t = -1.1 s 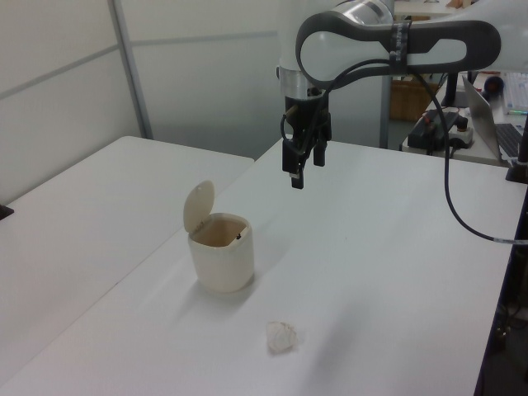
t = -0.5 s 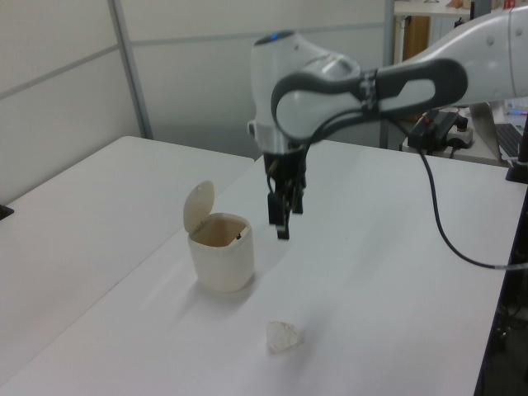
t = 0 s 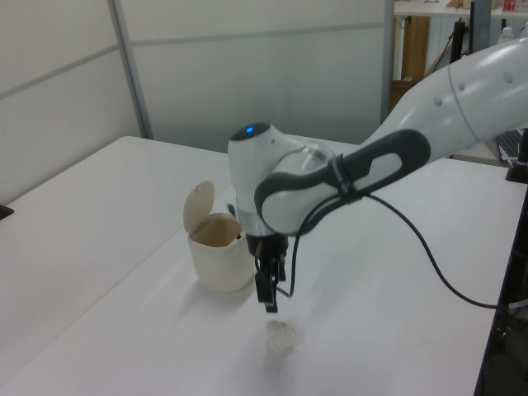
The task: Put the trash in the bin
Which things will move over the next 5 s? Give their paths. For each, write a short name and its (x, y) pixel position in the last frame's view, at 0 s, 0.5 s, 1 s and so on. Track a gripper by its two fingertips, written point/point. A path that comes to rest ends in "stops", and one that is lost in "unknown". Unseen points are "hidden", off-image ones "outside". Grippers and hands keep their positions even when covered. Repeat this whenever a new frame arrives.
crumpled white paper: (283, 337) (283, 337) (282, 337) (265, 301) (247, 215) (220, 208) (219, 232) hidden hidden hidden hidden
gripper: (280, 283)/(272, 312) (286, 314)/(281, 346) (279, 331)/(275, 354) (263, 309)/(259, 320) (242, 220)/(236, 227) (215, 205)/(205, 211) (222, 197)/(200, 211) (244, 190)/(216, 209) (277, 194)/(252, 218) (305, 181)/(282, 205) (315, 161)/(292, 181)

